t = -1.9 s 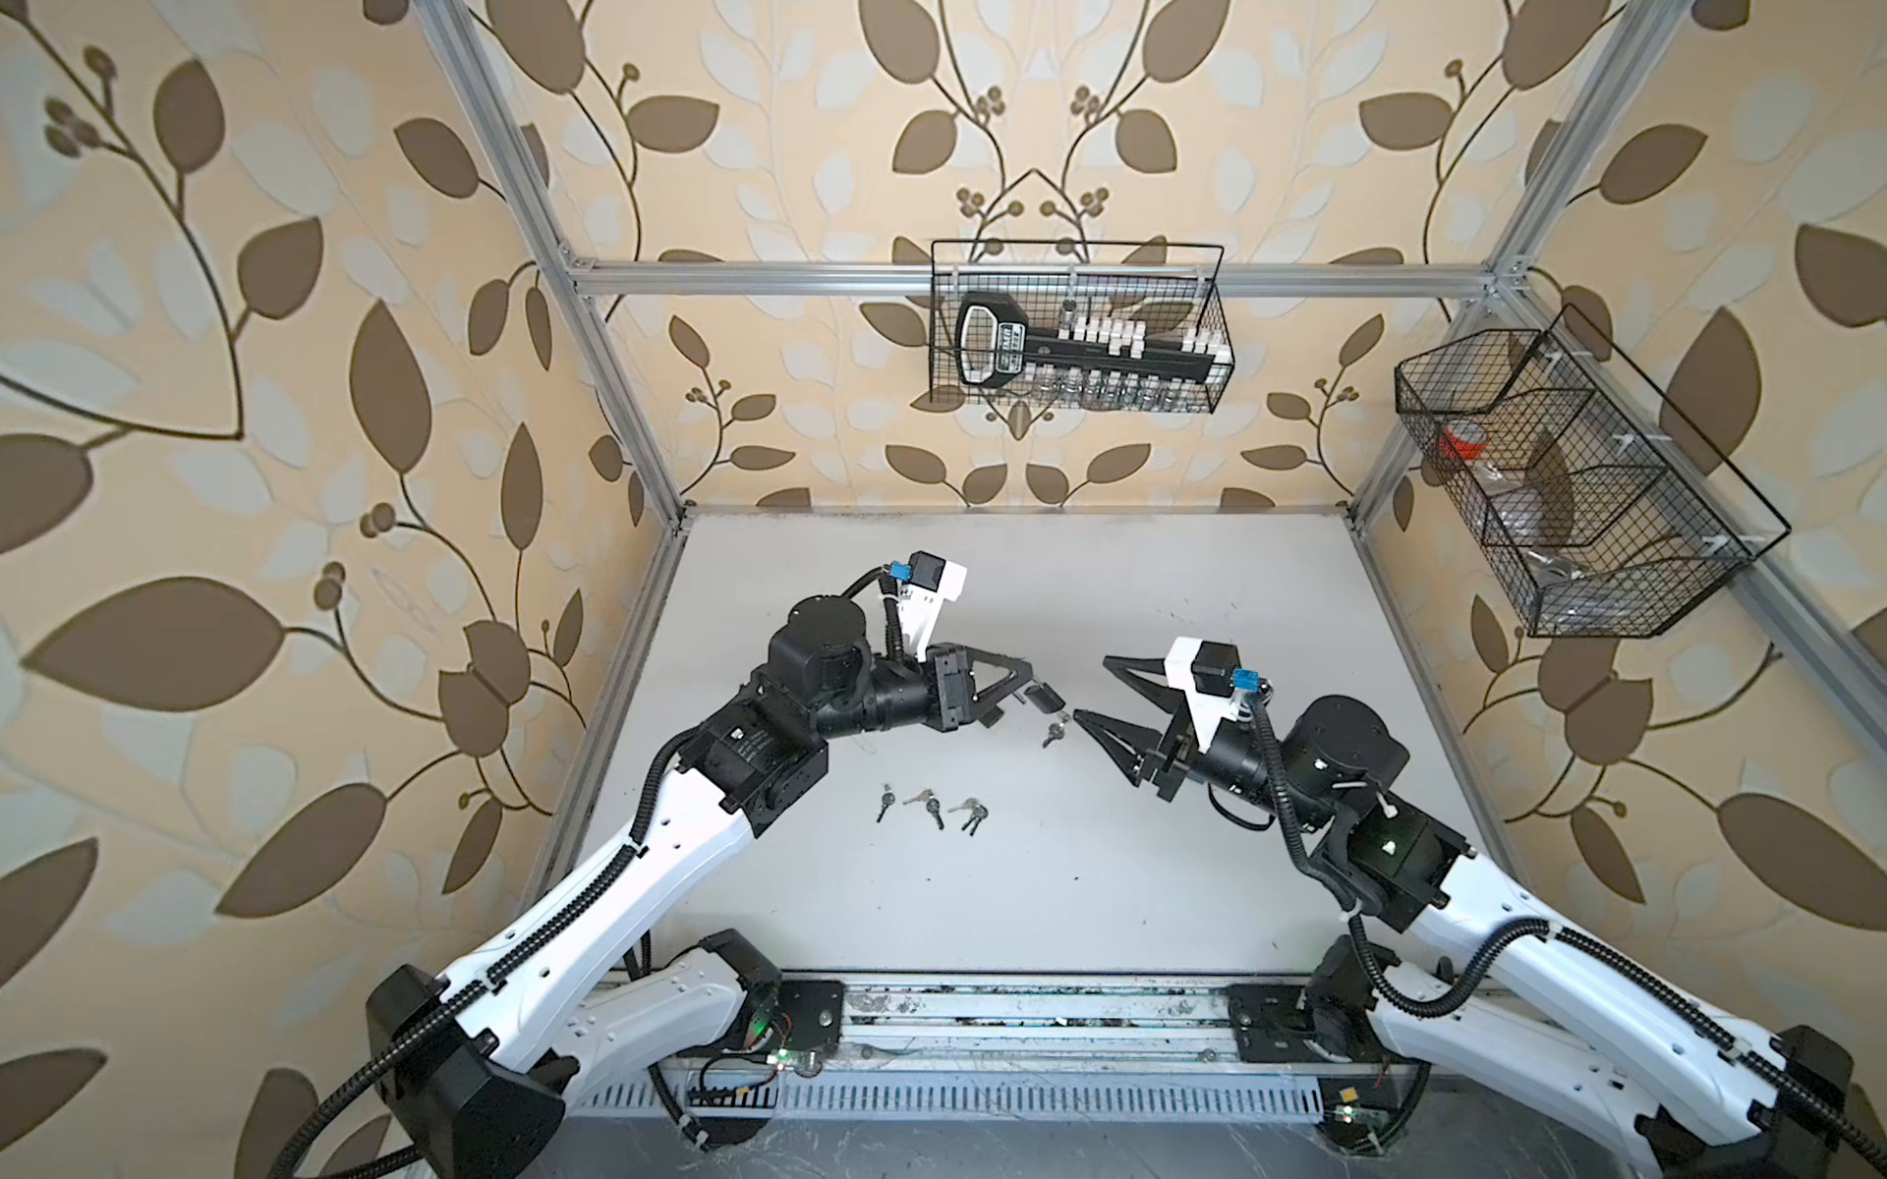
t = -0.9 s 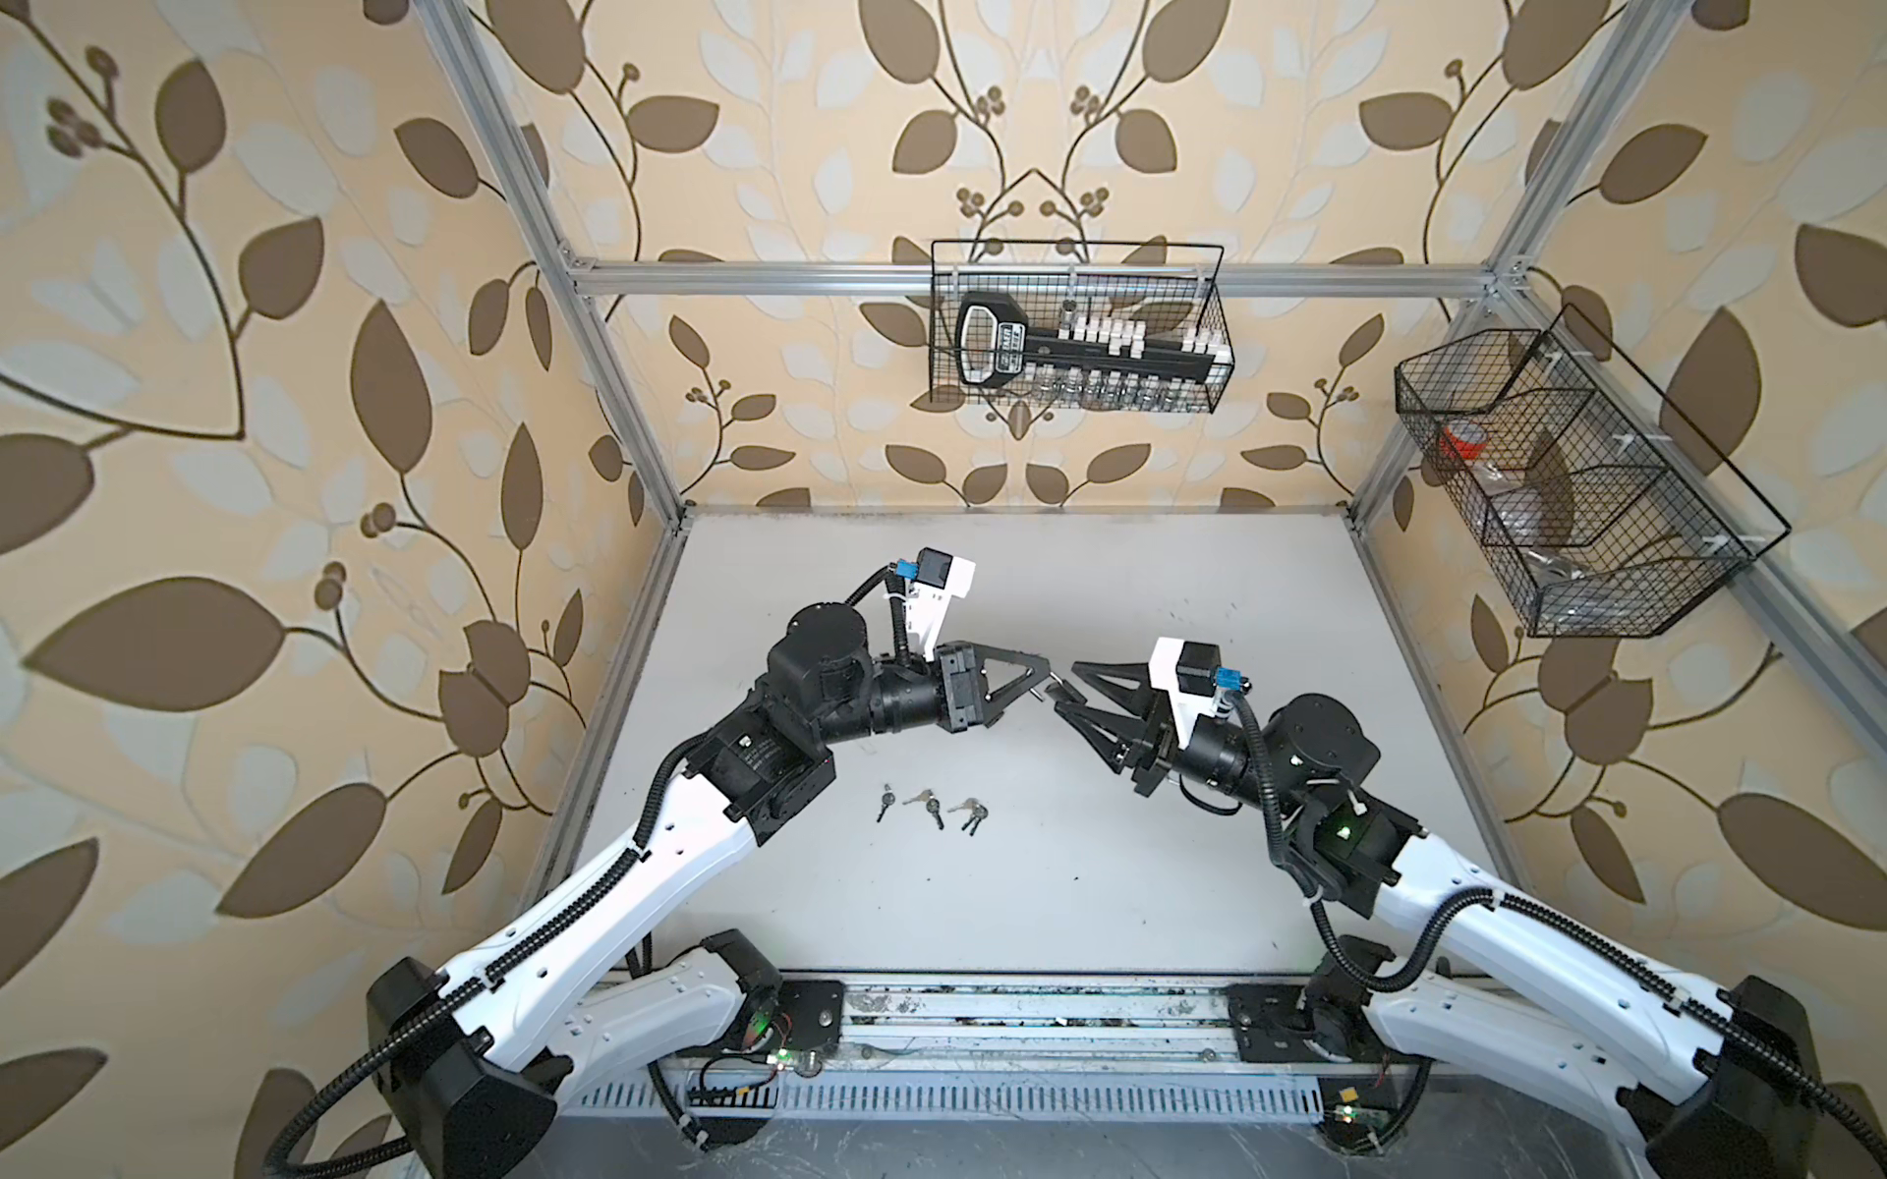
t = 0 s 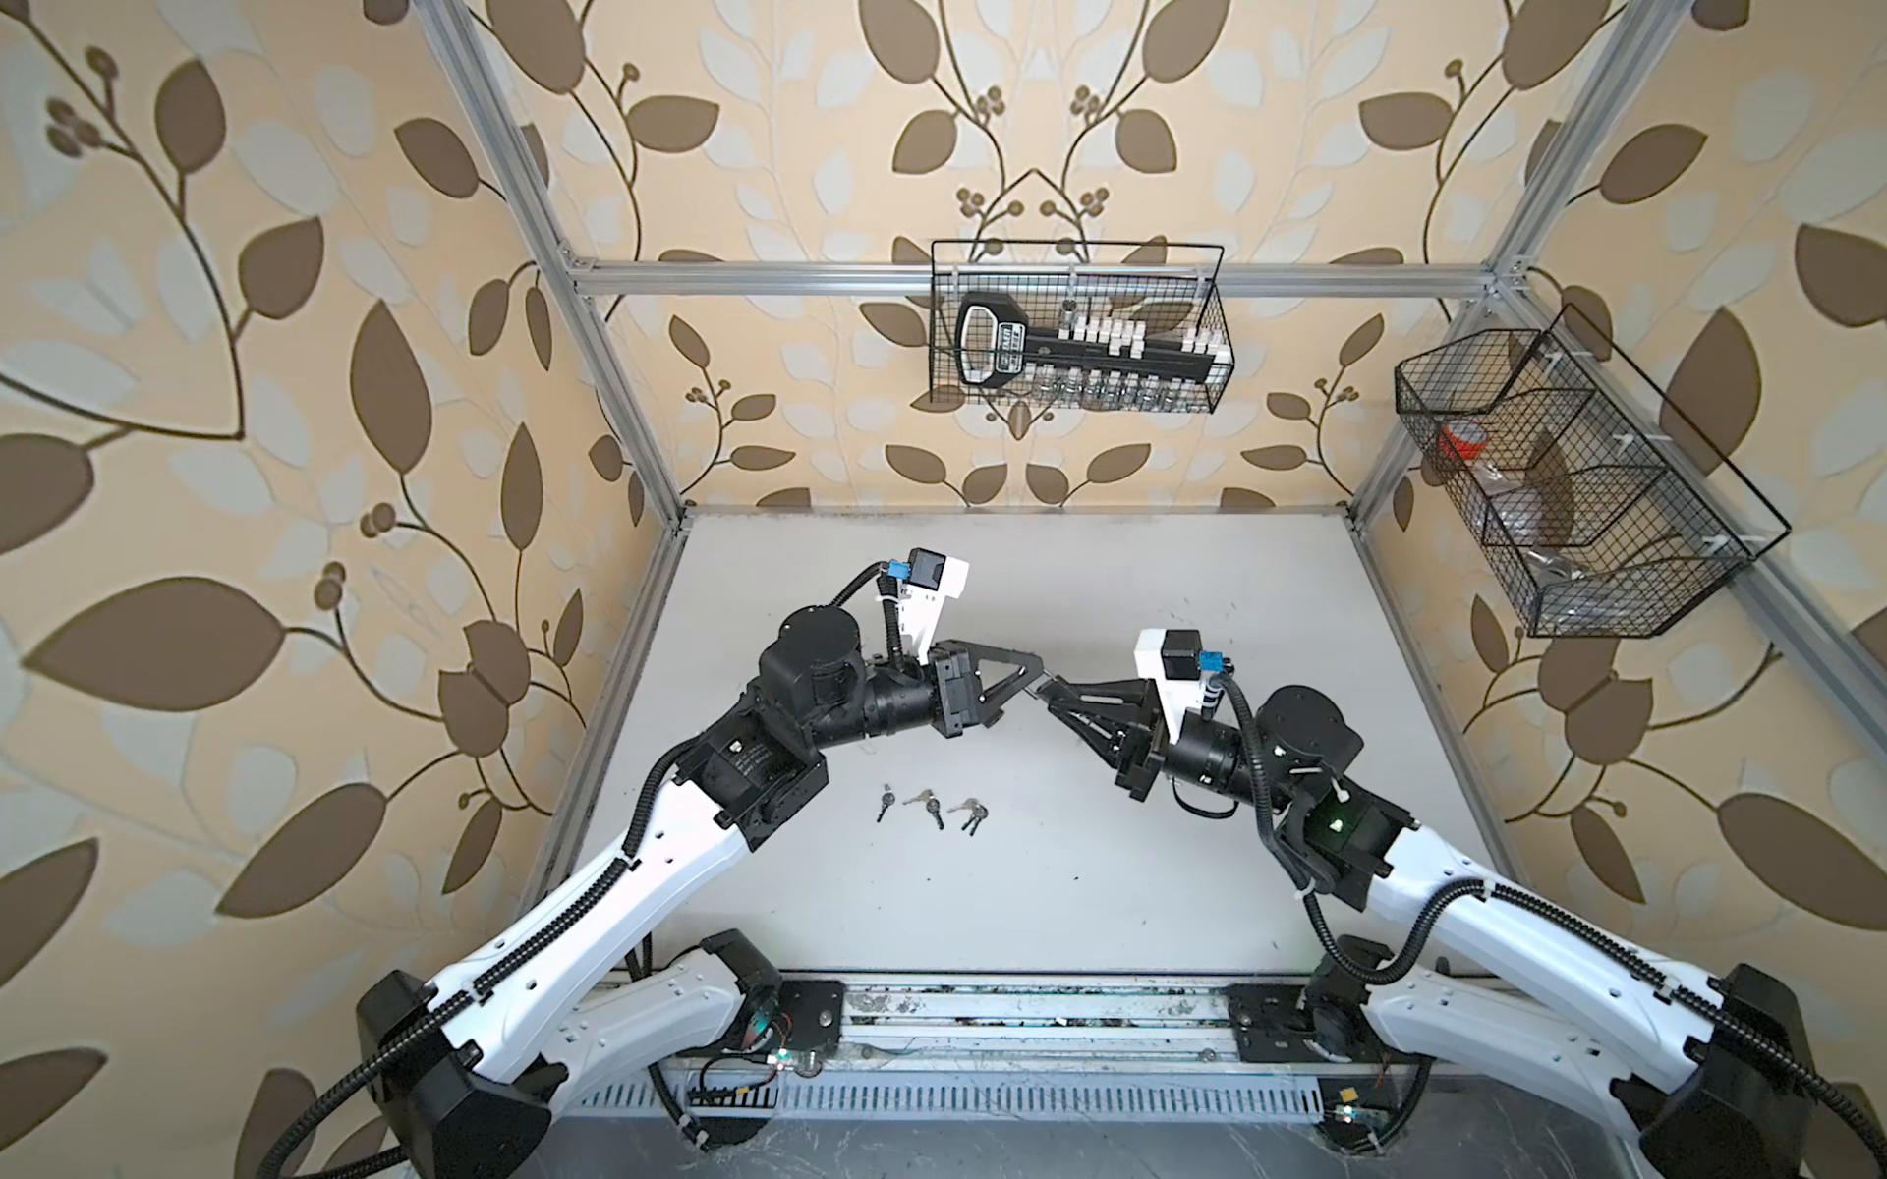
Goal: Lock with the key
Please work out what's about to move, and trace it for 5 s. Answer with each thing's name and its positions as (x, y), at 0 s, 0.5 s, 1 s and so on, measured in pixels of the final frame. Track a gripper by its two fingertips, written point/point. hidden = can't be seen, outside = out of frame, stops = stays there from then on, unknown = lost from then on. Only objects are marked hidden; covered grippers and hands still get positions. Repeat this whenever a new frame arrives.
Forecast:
robot's right gripper: (1053, 700)/(1056, 691) (1047, 687)/(1047, 680) (1048, 691)/(1046, 685) (1044, 689)/(1042, 683) (1040, 692)/(1038, 687) (1040, 683)/(1038, 677) (1049, 666)/(1048, 659) (1063, 716)/(1061, 708) (1064, 704)/(1061, 696) (1062, 722)/(1059, 712) (1095, 761)/(1099, 708)

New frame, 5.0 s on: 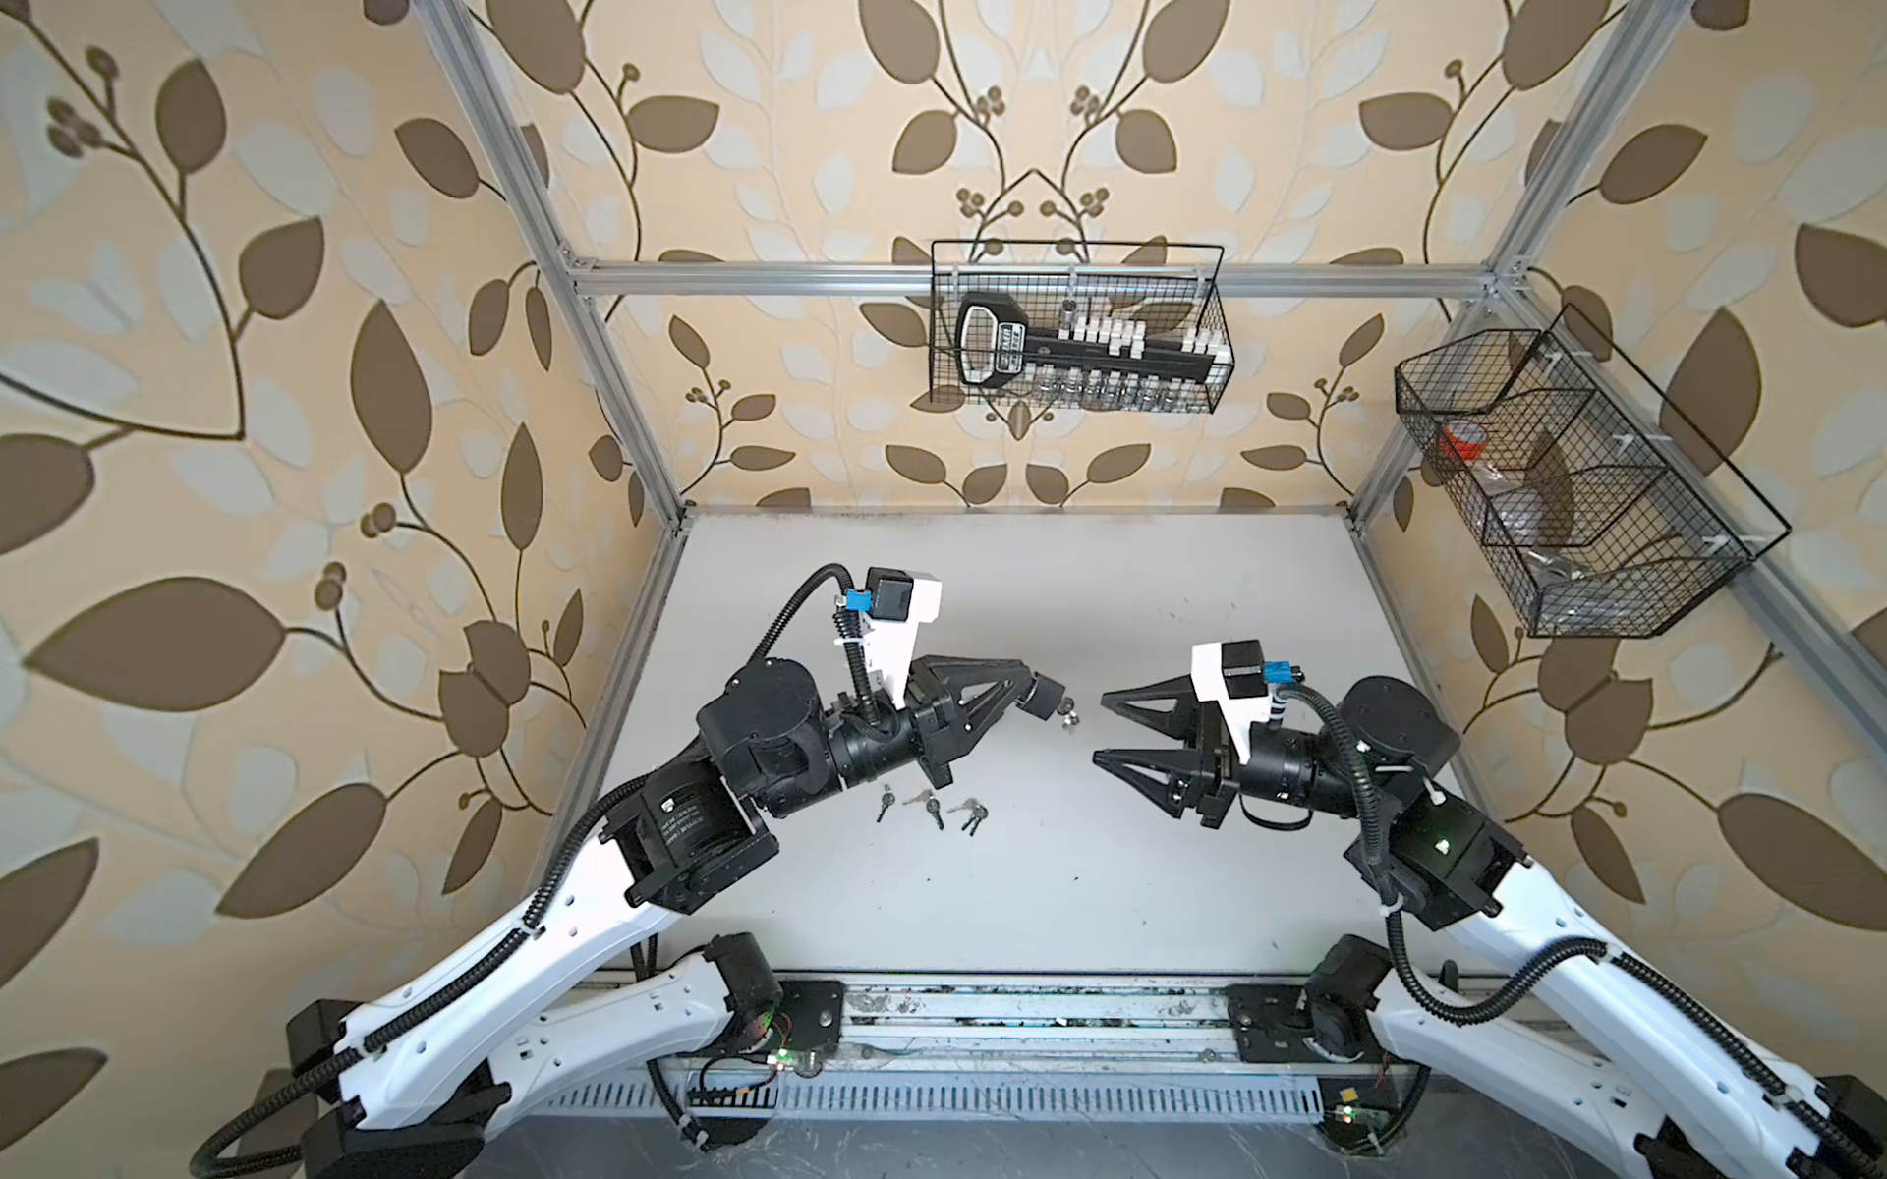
black padlock: (1038, 693) (1017, 669) (1015, 667) (1012, 664) (1011, 663) (1011, 663) (980, 699) (947, 737) stops
bunch of silver keys: (1067, 716) (1044, 690) (1039, 692) (1035, 693) (1035, 693) (1043, 690) (1044, 771) (1044, 858) (1041, 869) (1033, 836) (1021, 823)
robot's left gripper: (1023, 669)/(1026, 671) (1006, 651)/(1010, 651) (1006, 650)/(1009, 651) (1002, 647)/(1006, 648) (1002, 647)/(1006, 648) (1000, 645)/(1004, 646) (986, 671)/(990, 671) (943, 719)/(947, 719) stops
robot's right gripper: (1095, 755)/(1101, 703) (1043, 703)/(1066, 671) (1026, 691)/(1040, 669) (1028, 688)/(1041, 670) (1031, 686)/(1037, 677) (1043, 684)/(1045, 682) (1065, 720)/(1067, 718) (1036, 836)/(1037, 834) (1034, 859)/(1035, 857) (1028, 822)/(1031, 820) (1011, 810)/(1020, 803)

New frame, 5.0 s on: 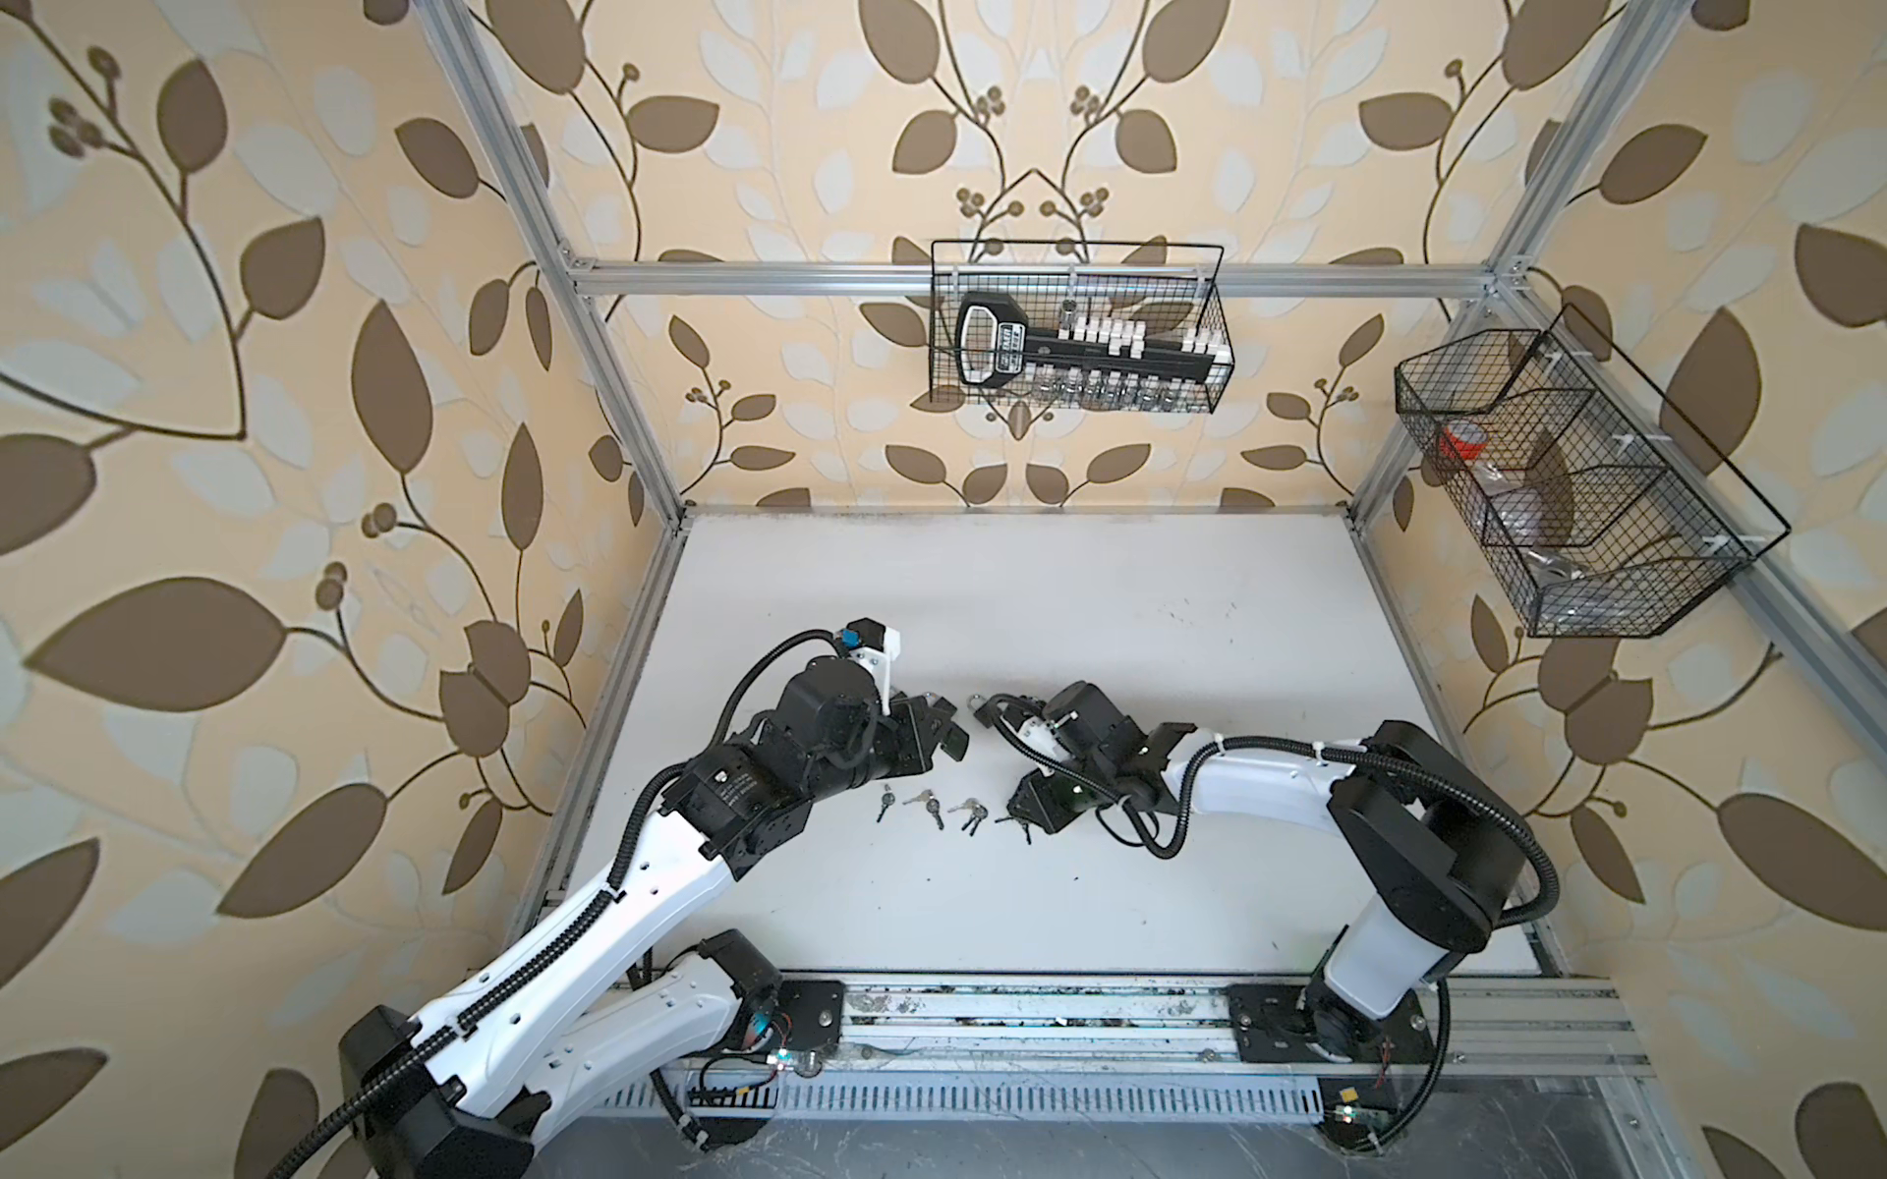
black padlock: (952, 737) (950, 739) (1016, 740) (1057, 747) (1061, 749) (1059, 749) (1058, 747) (1064, 740) (1067, 744) (1052, 738) (1040, 723)
robot's left gripper: (944, 721)/(948, 720) (941, 721)/(944, 721) (999, 714)/(1002, 714) (1056, 730)/(1059, 730) (1055, 725)/(1058, 726) (1053, 722)/(1056, 723) (1053, 722)/(1056, 722) (1049, 718)/(1056, 719) (946, 697)/(1017, 706) (900, 725)/(976, 725) (840, 720)/(915, 705)
robot's right gripper: (1011, 810)/(1020, 803) (1013, 798)/(1029, 787) (1068, 736)/(1095, 704) (1058, 776)/(1083, 726) (1046, 767)/(1068, 729) (1046, 759)/(1065, 726) (1045, 756)/(1065, 724) (1048, 752)/(1063, 728) (1060, 742)/(1077, 725) (1049, 740)/(1065, 727) (1034, 730)/(1048, 716)

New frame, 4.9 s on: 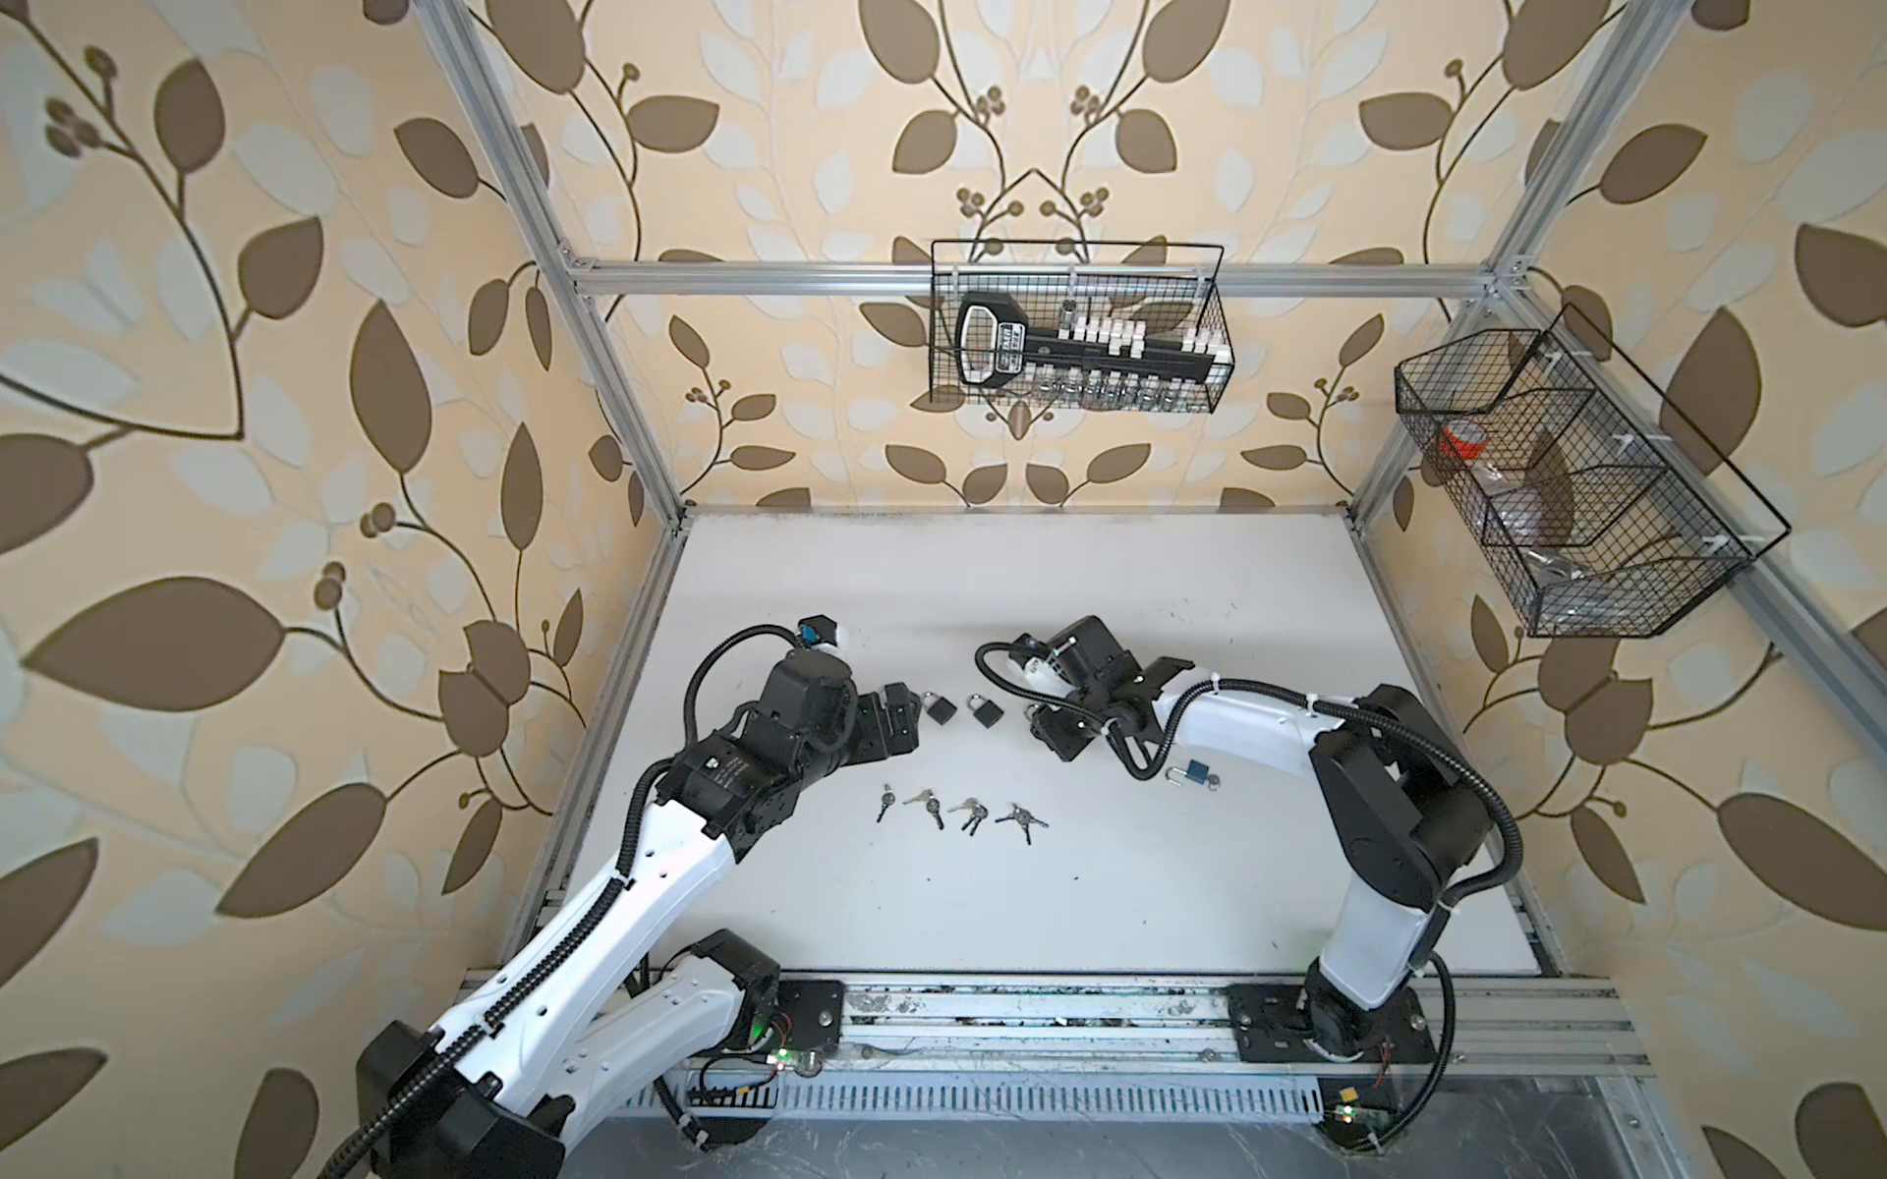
robot's left gripper: (843, 717)/(919, 705) (843, 725)/(916, 710) (844, 726)/(917, 711) (843, 727)/(916, 711) (839, 727)/(912, 710) (928, 755)/(994, 758) (1059, 781)/(1125, 806) (1064, 778)/(1129, 803) (1055, 770)/(1121, 793) (1048, 768)/(1116, 791) (1014, 754)/(1082, 768)
robot's right gripper: (1037, 730)/(1051, 717) (1033, 729)/(1047, 717) (1027, 723)/(1040, 711) (1025, 724)/(1041, 710) (1025, 725)/(1047, 706) (1145, 724)/(1179, 720) (1172, 743)/(1212, 751) (1164, 752)/(1202, 763) (1157, 776)/(1189, 781) (1163, 779)/(1190, 781) (1173, 777)/(1189, 779)

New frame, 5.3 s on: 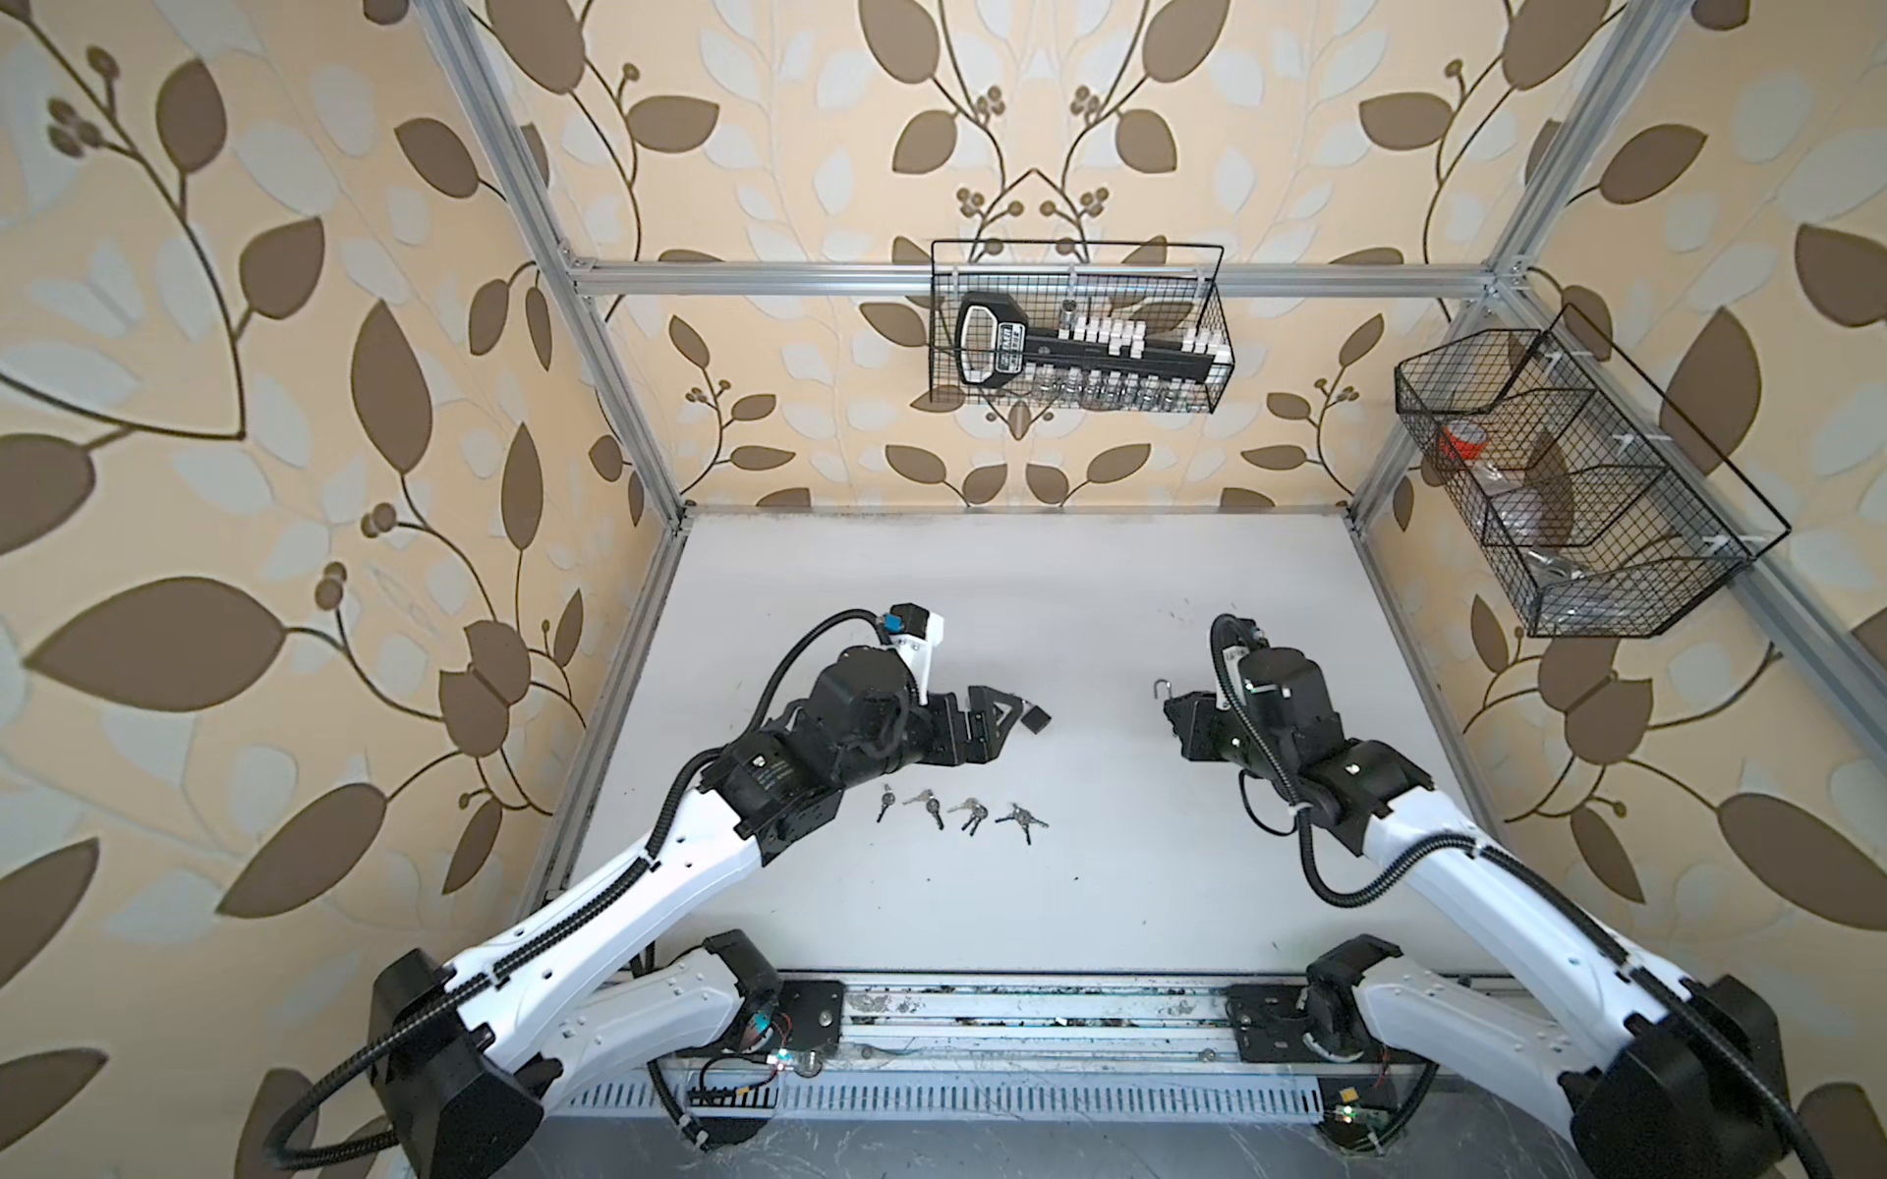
blue padlock with key: (1176, 707) (1082, 725) (1073, 737) (1075, 738) (1070, 712) (1067, 685) (1070, 687) (1071, 689) stops
robot's left gripper: (952, 705)/(1021, 707) (1010, 698)/(1042, 703) (1042, 718)/(1060, 722) (1054, 722)/(1056, 722) (1052, 700)/(1055, 701) (1046, 662)/(1048, 663) (1052, 661)/(1054, 662) (1055, 664)/(1056, 665) (1057, 670)/(1059, 671) (1061, 663)/(1063, 665) (1070, 680)/(1071, 682)
robot's right gripper: (1169, 708)/(1183, 709) (1082, 727)/(1090, 718) (1067, 739)/(1074, 728) (1065, 741)/(1073, 730) (1096, 709)/(1125, 660) (1069, 715)/(1089, 671) (1050, 705)/(1068, 676) (1059, 700)/(1068, 686) (1064, 701)/(1069, 693) (1066, 694)/(1068, 687) (1075, 716)/(1074, 708)

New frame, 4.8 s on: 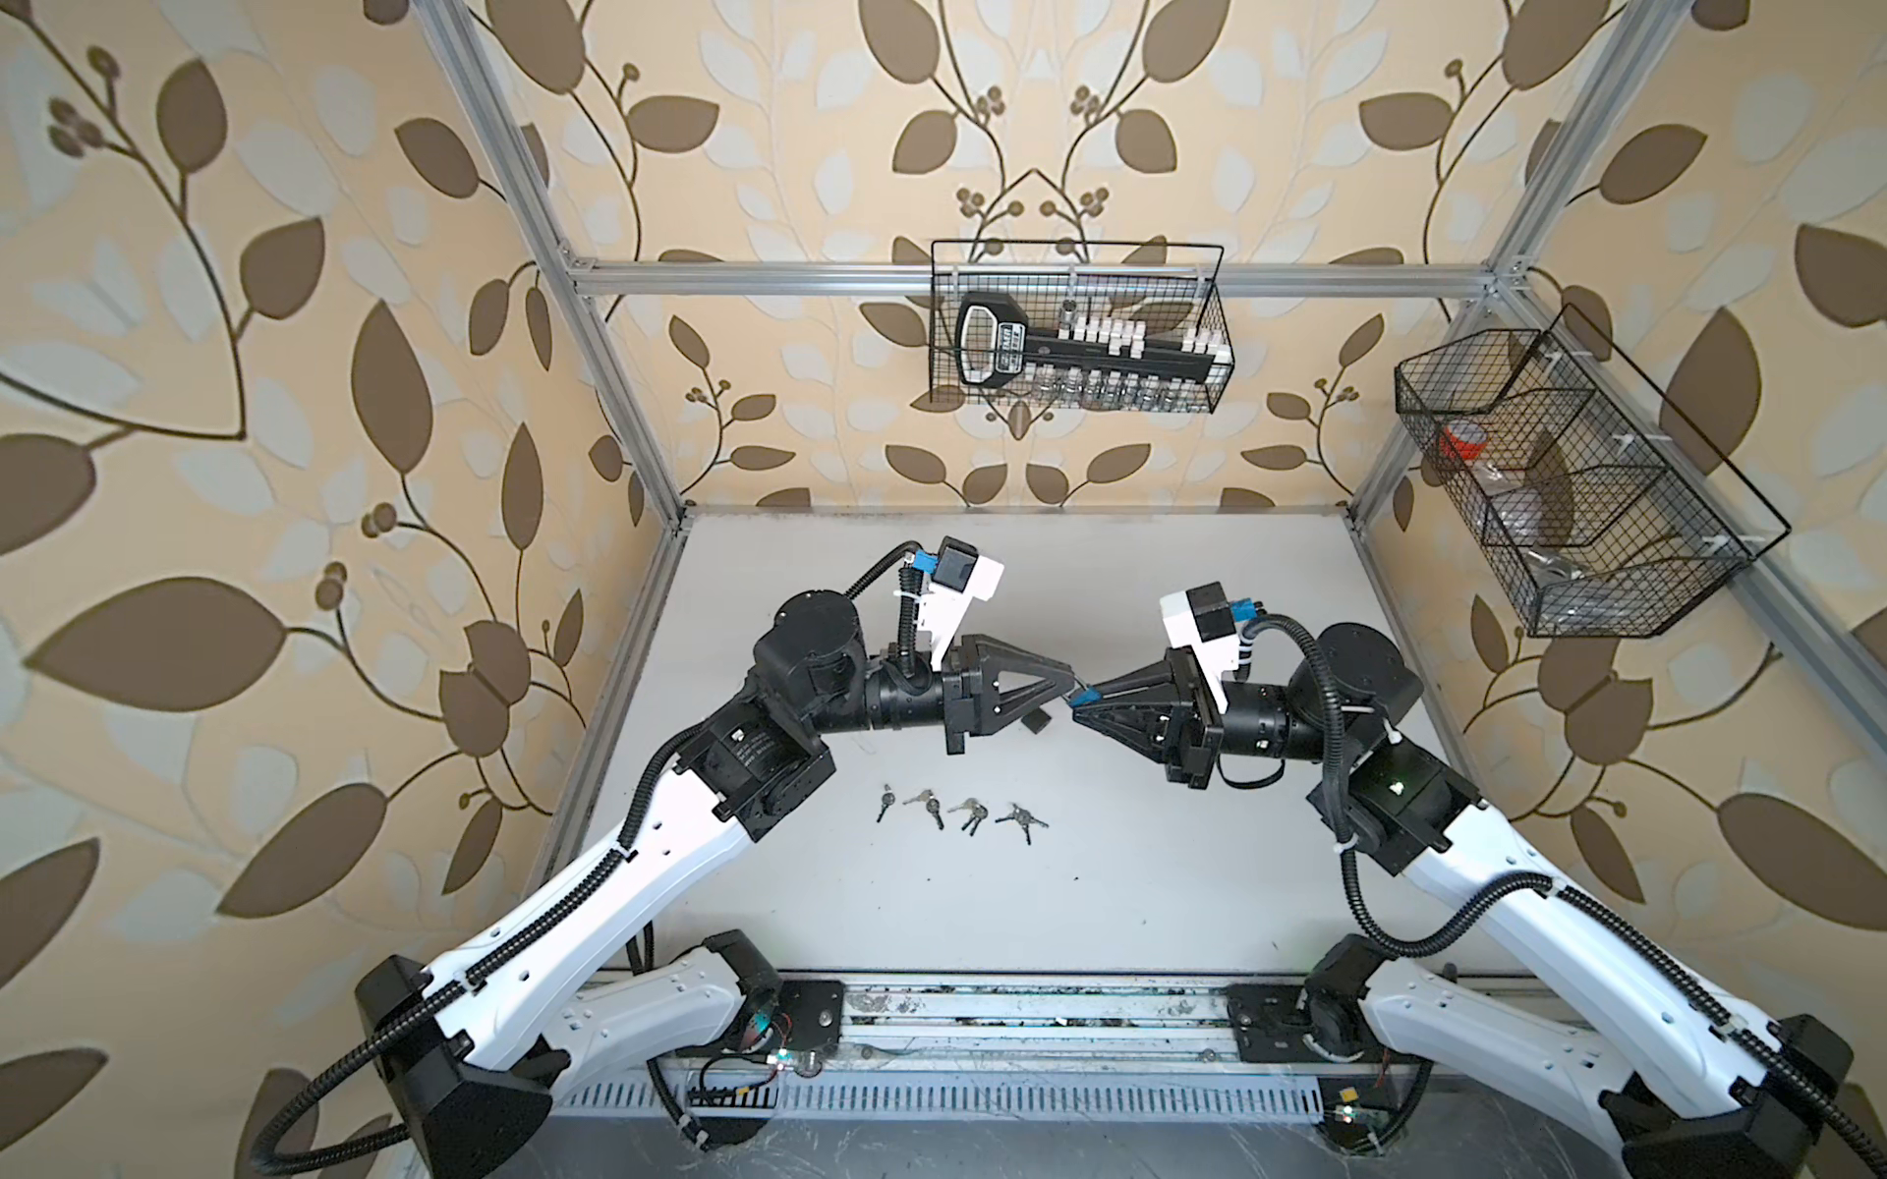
robot's left gripper: (1070, 676)/(1071, 678) (1073, 683)/(1074, 686) (1077, 690)/(1078, 693) (1089, 691)/(1090, 695) (1095, 688)/(1096, 691) (1104, 691)/(1105, 695) (1093, 706)/(1094, 709) (1082, 718)/(1084, 721) (1086, 712)/(1087, 715) (1068, 689)/(1070, 691) (1048, 661)/(1051, 662)
robot's right gripper: (1074, 710)/(1074, 703) (1077, 715)/(1075, 707) (1077, 716)/(1075, 709) (1082, 713)/(1080, 705) (1090, 706)/(1090, 699) (1093, 707)/(1091, 700) (1095, 726)/(1094, 718) (1090, 744)/(1089, 736) (1088, 734)/(1087, 726) (1119, 709)/(1136, 664) (1100, 702)/(1123, 663)

